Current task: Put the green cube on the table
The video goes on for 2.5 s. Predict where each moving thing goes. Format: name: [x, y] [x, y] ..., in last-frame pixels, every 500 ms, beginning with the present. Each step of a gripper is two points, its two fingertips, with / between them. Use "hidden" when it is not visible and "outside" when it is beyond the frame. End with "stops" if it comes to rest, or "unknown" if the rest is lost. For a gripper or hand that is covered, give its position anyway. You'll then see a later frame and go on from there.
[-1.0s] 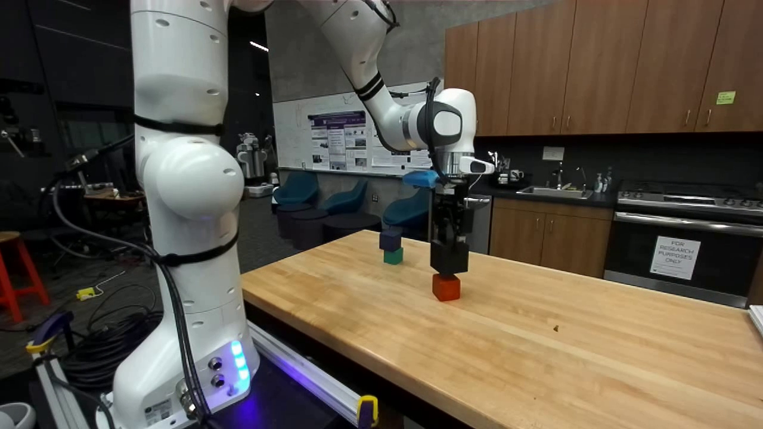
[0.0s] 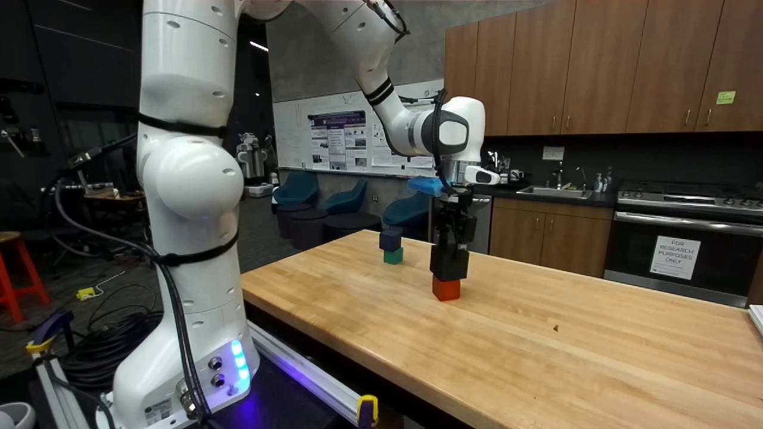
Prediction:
gripper: [457, 259]/[442, 251] [459, 260]/[444, 252] [460, 260]/[443, 251] [462, 256]/[441, 245] [464, 239]/[440, 232] [445, 225]/[420, 221]

